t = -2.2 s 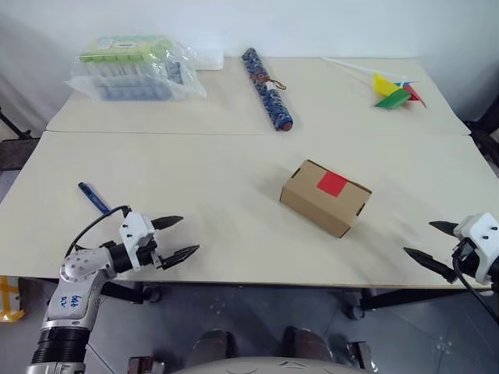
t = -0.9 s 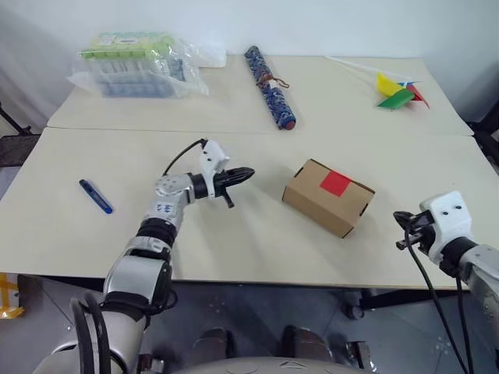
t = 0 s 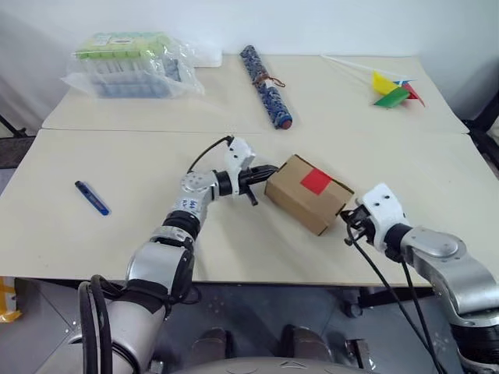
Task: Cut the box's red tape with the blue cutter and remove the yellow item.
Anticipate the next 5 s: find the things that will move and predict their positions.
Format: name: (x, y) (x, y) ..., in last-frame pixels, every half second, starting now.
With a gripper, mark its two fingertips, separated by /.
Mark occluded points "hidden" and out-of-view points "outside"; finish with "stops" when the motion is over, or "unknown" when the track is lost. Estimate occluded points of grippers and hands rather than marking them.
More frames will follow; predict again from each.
cardboard box with red tape: (310, 194) (282, 203) (278, 208) stops
left gripper: (278, 168)/(278, 170) (248, 181)/(248, 184) (245, 184)/(245, 187) (249, 186)/(249, 189) (228, 172)/(231, 176) (163, 150)/(183, 154) (77, 155)/(119, 146) (45, 197)/(86, 170) (78, 208)/(110, 186) (84, 209)/(115, 187) (88, 209)/(117, 188)
right gripper: (342, 212)/(340, 214) (316, 218)/(315, 220) (311, 226)/(310, 228) (321, 225)/(320, 228) (340, 211)/(335, 220) (354, 182)/(345, 205) (328, 153)/(321, 186) (293, 133)/(294, 171) (287, 135)/(290, 173) (287, 144)/(291, 182) (289, 145)/(292, 183)

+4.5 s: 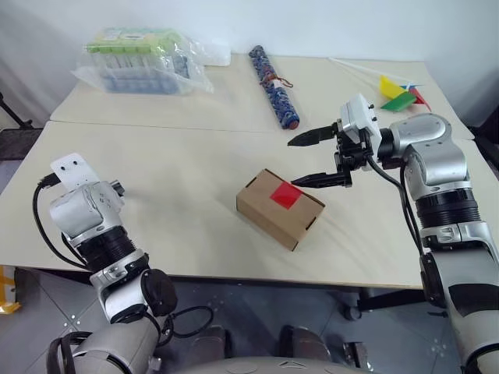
cardboard box with red tape: (281, 210) (281, 210) (281, 210) (277, 209) (272, 209) (272, 209) (275, 208) (275, 208) (273, 208) stops
blue cutter: hidden hidden hidden hidden hidden (102, 188) (182, 200) (209, 233) (211, 244) (210, 250) (208, 254)
left gripper: (84, 209)/(115, 187) (88, 209)/(117, 188) (91, 209)/(120, 189) (94, 209)/(114, 197) (97, 209)/(104, 206) (99, 204)/(106, 203) (165, 209)/(168, 214) (190, 231)/(189, 238) (190, 239)/(189, 247) (188, 244)/(187, 251) (186, 248)/(185, 255)
right gripper: (287, 144)/(291, 182) (289, 145)/(292, 183) (290, 146)/(293, 184) (292, 145)/(294, 183) (293, 145)/(295, 182) (299, 140)/(298, 178) (304, 158)/(299, 198) (271, 198)/(267, 228) (245, 229)/(244, 244) (229, 248)/(228, 253) (223, 252)/(223, 257)

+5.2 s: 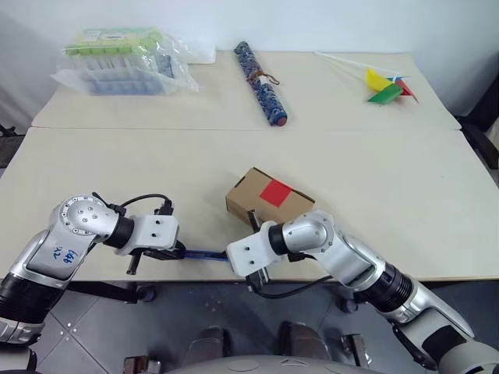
blue cutter: (207, 255) (205, 256) (204, 257) (203, 258) (203, 258) (202, 259) (202, 259) (202, 259) (202, 259) (202, 256) (201, 226)
left gripper: (186, 249)/(184, 256) (184, 251)/(182, 258) (183, 252)/(181, 259) (182, 252)/(180, 260) (181, 253)/(180, 260) (181, 253)/(179, 261) (181, 253)/(179, 261) (181, 253)/(179, 261) (181, 253)/(179, 261) (181, 251)/(180, 259) (181, 223)/(181, 232)
right gripper: (222, 253)/(222, 258) (221, 256)/(221, 260) (220, 257)/(220, 261) (219, 258)/(219, 262) (218, 258)/(218, 261) (216, 255)/(216, 258) (215, 254)/(216, 257) (208, 255)/(209, 258) (193, 255)/(194, 258) (200, 237)/(200, 242) (247, 181)/(243, 200)

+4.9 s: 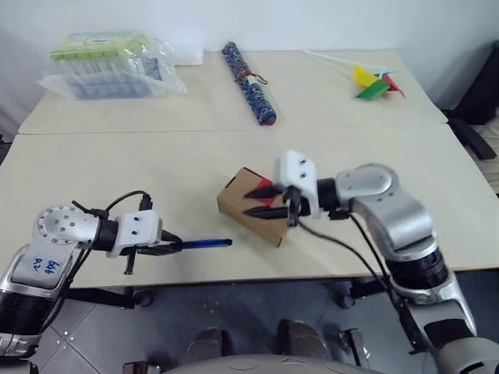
blue cutter: (202, 244) (196, 153) (209, 147) (223, 142) (235, 138) (237, 137) stops
left gripper: (182, 241)/(182, 249) (175, 154)/(178, 164) (189, 148)/(191, 158) (202, 141)/(205, 151) (214, 136)/(216, 146) (214, 136)/(216, 146) (213, 135)/(215, 145) (212, 134)/(214, 144) (212, 134)/(214, 144) (212, 134)/(214, 144) (204, 126)/(211, 145)
right gripper: (243, 196)/(242, 212) (264, 122)/(249, 150) (252, 127)/(242, 147) (240, 132)/(234, 144) (233, 135)/(231, 140) (242, 129)/(239, 133) (239, 127)/(237, 131) (243, 133)/(241, 137) (243, 130)/(241, 134) (244, 128)/(242, 132) (250, 126)/(248, 131)

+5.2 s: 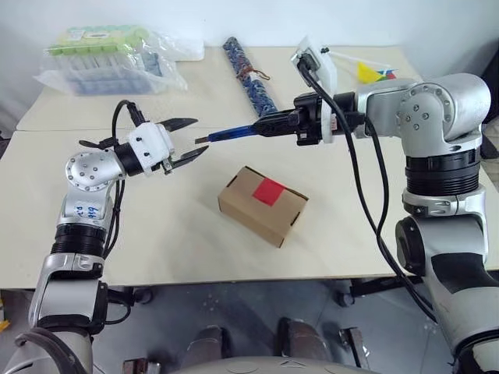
cardboard box with red tape: (264, 206) (264, 206) (264, 206) (267, 206) (271, 206) (271, 206) (271, 206) (272, 206) (277, 206) stops
blue cutter: (239, 132) (263, 122) (301, 126) (301, 146) (296, 162) (296, 163) (302, 171) (302, 171) (308, 174) (308, 174) (321, 180)
left gripper: (198, 120)/(209, 146) (156, 104)/(179, 144) (211, 148)/(217, 164) (243, 183)/(244, 187) (246, 189)/(246, 192) (246, 189)/(246, 192) (246, 189)/(246, 192) (248, 189)/(248, 193) (253, 189)/(253, 193) (257, 188)/(257, 192) (262, 187)/(261, 191)
right gripper: (254, 125)/(252, 129) (276, 115)/(274, 120) (316, 121)/(313, 125) (316, 142)/(313, 147) (308, 157)/(306, 163) (308, 158)/(306, 164) (315, 167)/(313, 172) (313, 166)/(312, 171) (319, 168)/(317, 174) (318, 168)/(317, 173) (334, 174)/(333, 179)

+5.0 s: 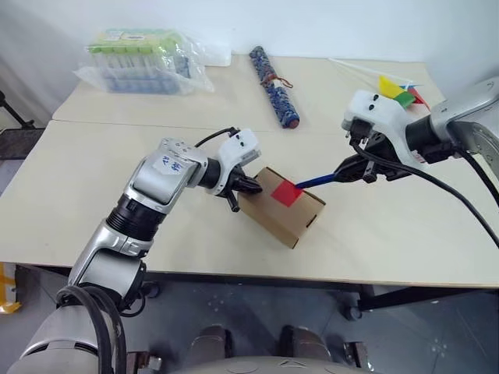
cardboard box with red tape: (281, 206) (282, 206) (281, 207) (280, 207) (278, 207) (277, 207) (276, 205) (270, 202) (271, 202) (275, 202) (285, 205)
blue cutter: (321, 180) (339, 186) (363, 186) (388, 182) (395, 192) (378, 205) (374, 209) (374, 209) (376, 210) stops
left gripper: (262, 187)/(261, 191) (264, 186)/(263, 190) (263, 186)/(262, 190) (262, 187)/(261, 191) (260, 188)/(259, 192) (259, 187)/(258, 191) (258, 184)/(257, 187) (243, 183)/(242, 186) (231, 199)/(230, 202) (247, 212)/(246, 215) (260, 204)/(259, 207)
right gripper: (334, 174)/(333, 179) (352, 179)/(351, 185) (376, 183)/(374, 188) (402, 185)/(400, 190) (412, 201)/(405, 206) (410, 219)/(385, 225) (406, 167)/(375, 183) (352, 160)/(344, 167) (319, 179)/(317, 181) (309, 197)/(308, 200) (310, 206)/(310, 210)

